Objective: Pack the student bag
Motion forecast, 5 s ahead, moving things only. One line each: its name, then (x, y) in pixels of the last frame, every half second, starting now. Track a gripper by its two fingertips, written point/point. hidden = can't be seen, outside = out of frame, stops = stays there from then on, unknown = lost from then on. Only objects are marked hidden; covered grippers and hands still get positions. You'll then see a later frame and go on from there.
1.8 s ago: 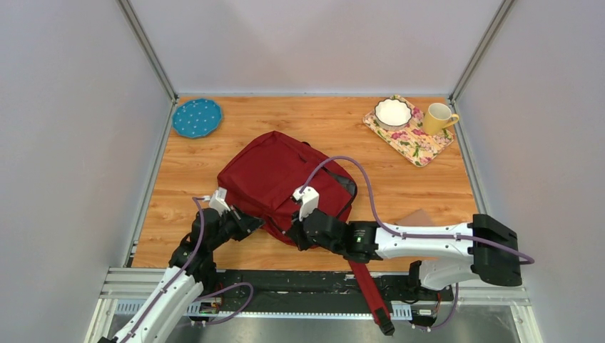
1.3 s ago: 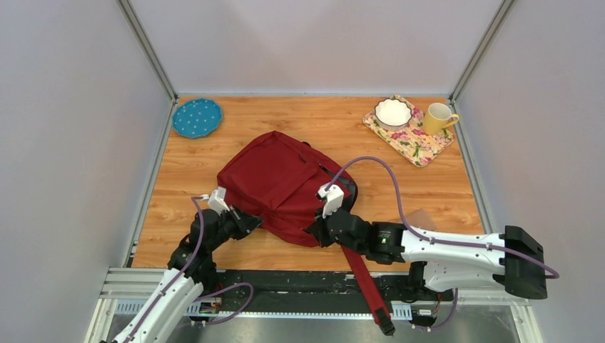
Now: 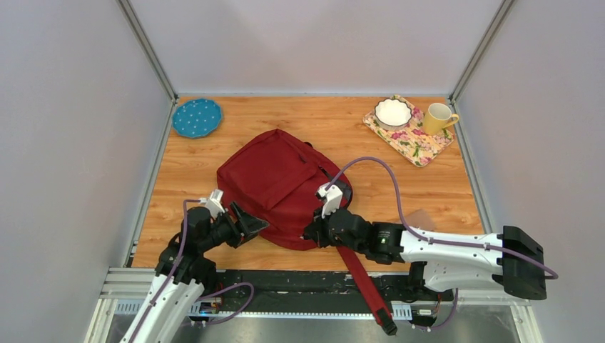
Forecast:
robot's left gripper: (258, 232)/(267, 223) (273, 238)/(282, 232) (276, 236)/(281, 232) (274, 228)/(274, 228) (269, 216)/(269, 216) (253, 225)/(258, 222) (252, 211)/(267, 217) (279, 217)/(289, 233) (289, 230)/(293, 240) (290, 233)/(290, 233) (285, 234)/(285, 234)
robot's right gripper: (305, 229)/(305, 229) (303, 229)/(303, 229) (301, 231)/(301, 231) (309, 230)/(309, 230) (320, 222)/(320, 222) (325, 221)/(325, 221) (319, 224)/(319, 224) (319, 224)/(319, 224) (319, 225)/(319, 225) (317, 226)/(317, 226) (327, 216)/(327, 216)

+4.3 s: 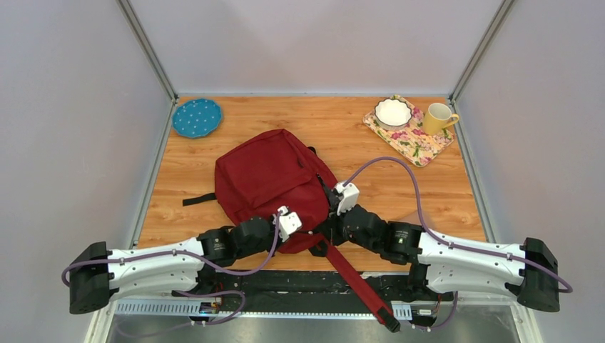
robot's left gripper: (291, 234)/(291, 234) (287, 234)/(287, 234) (281, 233)/(283, 236) (288, 221)/(298, 239) (303, 231)/(308, 244) (293, 246)/(293, 246) (280, 241)/(287, 251) (308, 223)/(316, 243) (322, 230)/(325, 239) (312, 246)/(312, 246) (310, 251)/(310, 251)
robot's right gripper: (318, 227)/(318, 227) (322, 220)/(322, 220) (329, 214)/(329, 214) (329, 219)/(329, 219) (329, 221)/(329, 221) (337, 208)/(337, 208) (327, 209)/(327, 209) (329, 217)/(329, 217) (335, 218)/(335, 218) (338, 212)/(338, 212) (332, 192)/(332, 192)

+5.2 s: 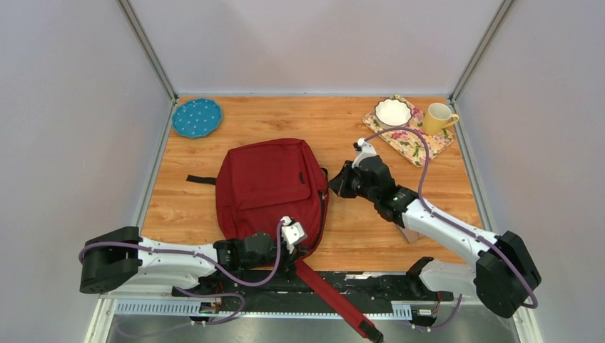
red backpack: (271, 200) (271, 201) (271, 202) (270, 203) (269, 193) (267, 163) (275, 160) (290, 179) (294, 184) stops
robot's left gripper: (309, 252)/(309, 252) (306, 251)/(306, 251) (293, 239)/(304, 254) (279, 220)/(294, 234) (267, 218)/(282, 231) (271, 211)/(285, 227) (289, 209)/(303, 227) (282, 206)/(297, 223) (269, 201)/(289, 216) (271, 184)/(295, 200) (280, 179)/(301, 192)
robot's right gripper: (329, 182)/(329, 182) (325, 176)/(327, 176) (325, 186)/(343, 189) (316, 212)/(333, 217) (307, 207)/(307, 207) (291, 119)/(291, 119) (279, 95)/(279, 95) (323, 195)/(324, 195) (339, 209)/(355, 215) (327, 185)/(347, 192) (337, 206)/(337, 206)

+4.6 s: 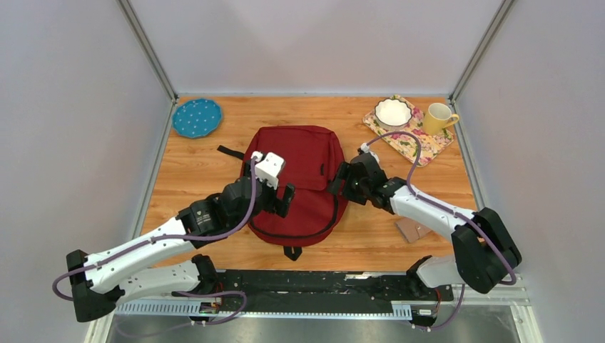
robot's left gripper: (270, 179)/(294, 193) (289, 178)/(309, 190) (317, 169)/(333, 178) (320, 166)/(334, 176) (318, 166)/(331, 176) (323, 170)/(333, 178) (327, 176)/(327, 176) (323, 177)/(323, 177) (320, 173)/(320, 173) stops
robot's right gripper: (328, 190)/(345, 195) (337, 207)/(337, 207) (337, 207)/(337, 207) (339, 206)/(339, 206) (339, 206)/(339, 206) (338, 207)/(338, 207) (338, 207)/(338, 207) (336, 196)/(347, 200) (321, 191)/(329, 194) (316, 186)/(322, 189) (317, 186)/(322, 188)

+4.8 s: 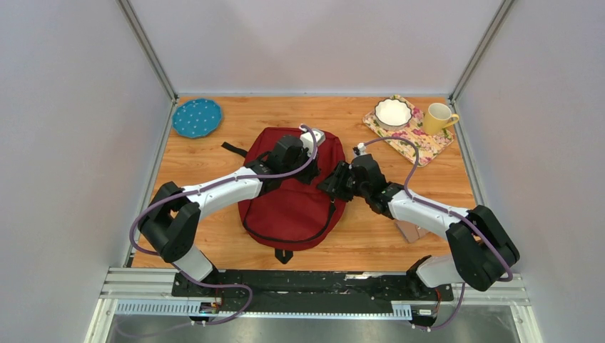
robot's left gripper: (319, 172)/(319, 172) (317, 176)/(317, 176) (267, 171)/(267, 171) (257, 175)/(257, 175) (254, 175)/(262, 173) (240, 171)/(255, 168) (233, 184)/(250, 182) (230, 203)/(248, 203) (225, 209)/(244, 207) (221, 206)/(240, 204) (220, 207)/(239, 205)
robot's right gripper: (317, 186)/(325, 190) (318, 188)/(318, 188) (324, 190)/(324, 190) (324, 191)/(324, 191) (325, 192)/(326, 192) (325, 188)/(337, 192) (353, 180)/(374, 187) (374, 195)/(400, 204) (400, 198)/(426, 214) (417, 207)/(437, 229) (403, 219)/(421, 239)

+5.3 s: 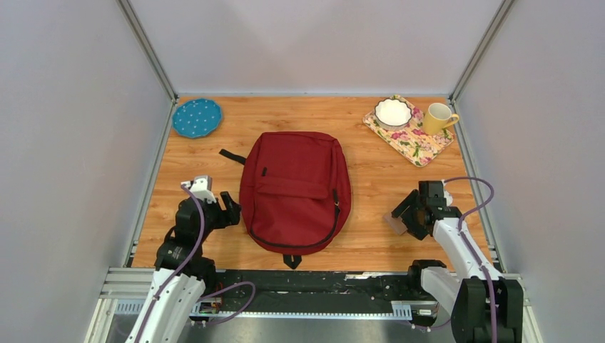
brown wallet: (401, 219) (393, 212) (390, 210) (389, 209) (386, 208) (384, 206) (385, 204) (382, 201) (370, 200) (359, 198) (351, 197)
robot's left gripper: (220, 208)/(239, 206) (222, 209)/(241, 207) (223, 211)/(242, 209) (223, 211)/(242, 209) (223, 211)/(242, 209) (225, 211)/(244, 209) (228, 205)/(248, 205) (251, 189)/(265, 194) (279, 194)/(289, 202) (315, 186)/(323, 194) (344, 183)/(345, 192)
robot's right gripper: (394, 215)/(408, 229) (381, 211)/(397, 223) (393, 206)/(411, 223) (394, 201)/(406, 212) (399, 206)/(399, 206) (397, 203)/(397, 203) (398, 193)/(398, 193) (393, 190)/(393, 190) (378, 184)/(378, 184) (366, 183)/(366, 183) (359, 188)/(359, 188)

